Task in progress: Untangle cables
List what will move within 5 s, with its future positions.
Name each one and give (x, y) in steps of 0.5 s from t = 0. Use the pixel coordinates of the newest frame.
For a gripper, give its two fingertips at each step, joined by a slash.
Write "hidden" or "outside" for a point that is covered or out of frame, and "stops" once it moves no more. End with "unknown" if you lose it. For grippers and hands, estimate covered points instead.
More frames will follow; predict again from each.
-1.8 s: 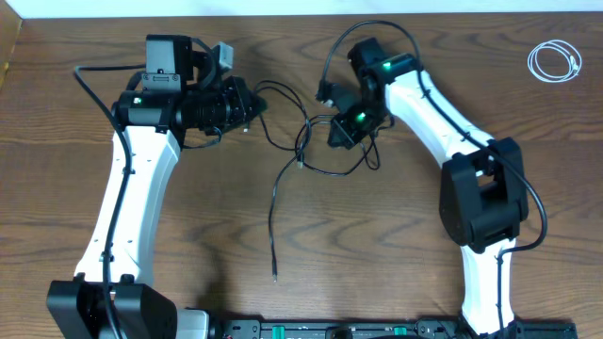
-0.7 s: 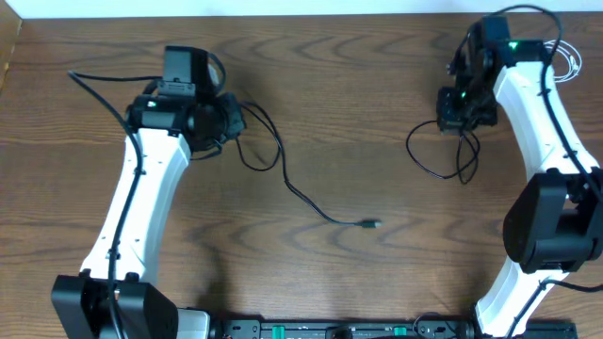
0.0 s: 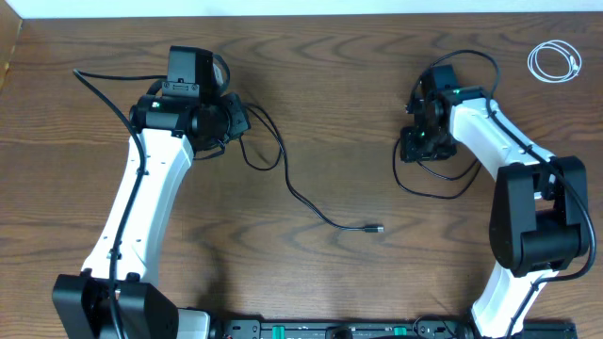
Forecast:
short black cable: (437, 171) (427, 170) (420, 173) (416, 171) (432, 176) (439, 118) (528, 77) hidden (576, 133) (577, 133) (575, 128)
black USB cable: (290, 174) (290, 174) (290, 174) (290, 174) (295, 176) (311, 176) (318, 174) (318, 174) (318, 174) (351, 149) (384, 143)
robot's left gripper: (238, 123)/(240, 123) (238, 124)/(240, 123) (238, 123)/(240, 123) (238, 123)/(240, 123) (249, 123)/(251, 122) (282, 119)/(284, 119) (294, 125)/(295, 124) (301, 119)/(303, 119) (301, 120)/(303, 119) (364, 88)/(365, 88) (389, 92)/(389, 91)
robot's right gripper: (403, 156)/(421, 155) (383, 147)/(414, 148) (370, 153)/(395, 151) (387, 163)/(387, 163) (400, 162)/(400, 162) (522, 13)/(522, 13) outside outside outside (496, 78)/(530, 98) (419, 98)/(436, 87)

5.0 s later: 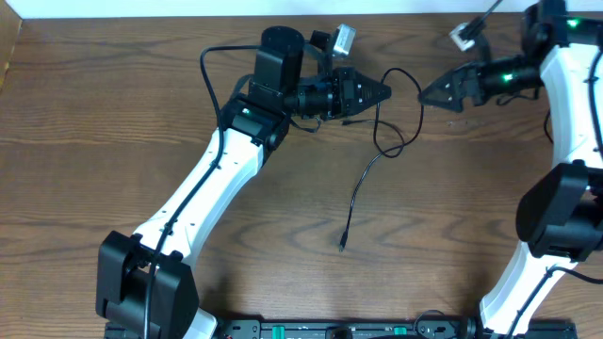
black USB cable: (384, 143) (383, 144) hidden hidden hidden (565, 188) stops
robot's left gripper: (389, 92)/(389, 91) (385, 94)/(389, 93) (330, 107)/(355, 98) (322, 111)/(348, 102) (322, 112)/(347, 103) (319, 114)/(345, 105) (310, 117)/(349, 107) stops
robot's right gripper: (419, 98)/(436, 87) (405, 80)/(405, 80) outside outside outside outside (494, 83)/(529, 95) (409, 98)/(457, 81) (421, 117)/(480, 94) (469, 111)/(540, 97) (456, 181)/(516, 174)

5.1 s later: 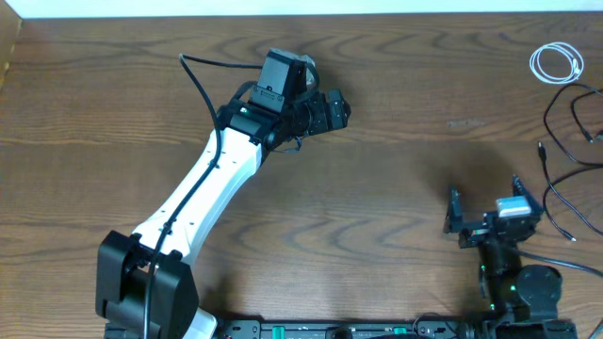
robot's left gripper: (308, 119)/(349, 110) (308, 119)/(349, 110) (303, 122)/(344, 113) (249, 103)/(296, 106) (173, 160)/(222, 158) (185, 187)/(233, 194) stops
robot's right gripper: (450, 186)/(507, 178) (440, 193)/(494, 184) stops

